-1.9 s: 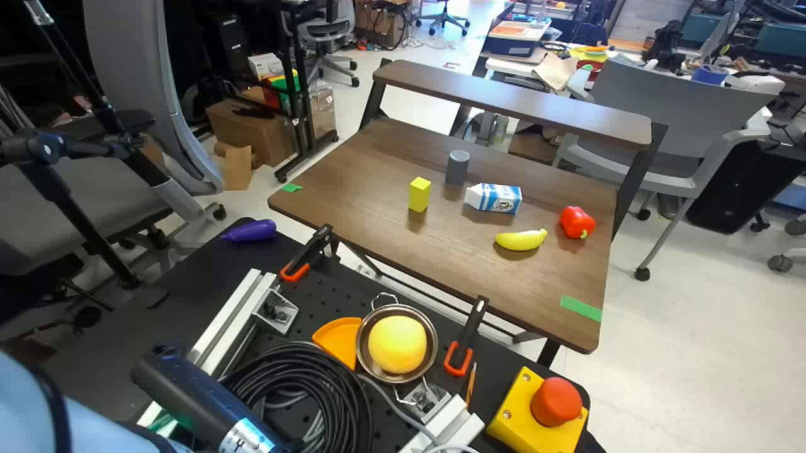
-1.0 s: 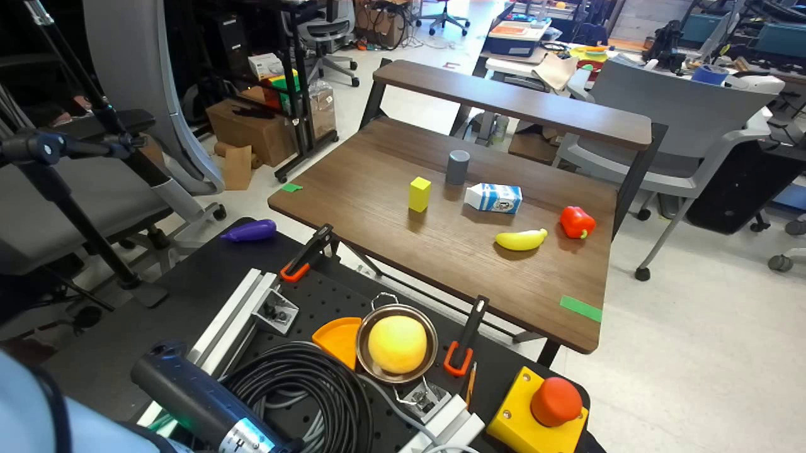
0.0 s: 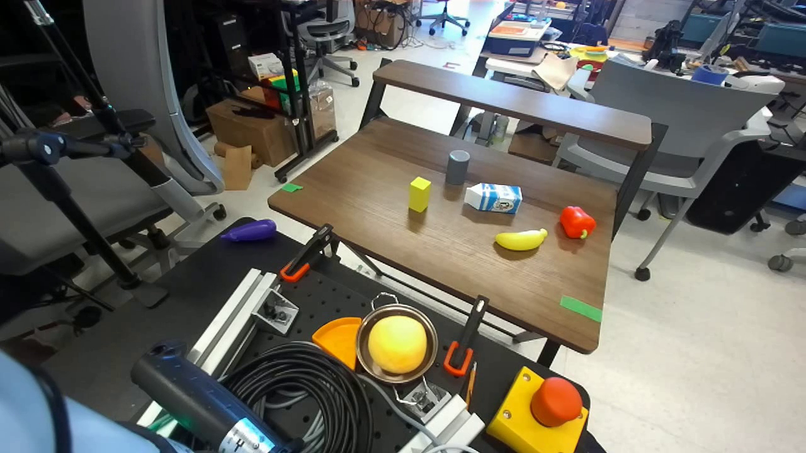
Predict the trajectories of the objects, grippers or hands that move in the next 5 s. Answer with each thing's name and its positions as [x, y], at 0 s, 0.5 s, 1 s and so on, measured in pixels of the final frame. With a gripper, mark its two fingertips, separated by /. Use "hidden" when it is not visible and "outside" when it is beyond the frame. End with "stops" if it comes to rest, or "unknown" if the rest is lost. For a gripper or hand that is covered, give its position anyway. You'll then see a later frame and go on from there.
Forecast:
gripper: [331, 18]/outside [332, 22]/[270, 1] [379, 27]/[318, 3] [423, 70]/[369, 43] [442, 121]/[396, 92] [453, 160]/[413, 134] [447, 159]/[410, 135] [440, 174]/[404, 151] [438, 187]/[402, 166] [442, 195]/[406, 175] [433, 198]/[405, 183]

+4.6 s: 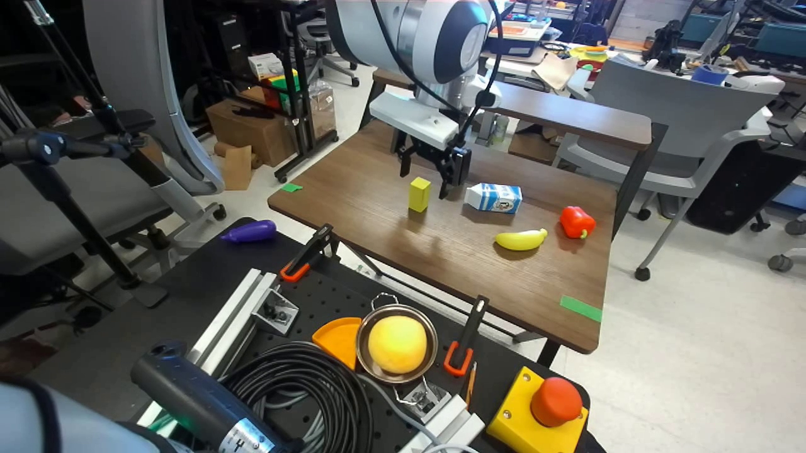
yellow block: [419, 194] [424, 177] [429, 160] [434, 140] [442, 116] [446, 120] [445, 132] [439, 147] [442, 152] [448, 164] [448, 164]
gripper: [442, 196]/[405, 177] [430, 197]/[406, 185] [425, 192]/[412, 186] [441, 139]/[426, 135] [452, 100]/[438, 98] [448, 123]/[435, 122] [449, 125]/[436, 127] [443, 145]/[432, 148] [450, 146]/[430, 154] [451, 141]/[421, 155] [430, 117]/[398, 128]

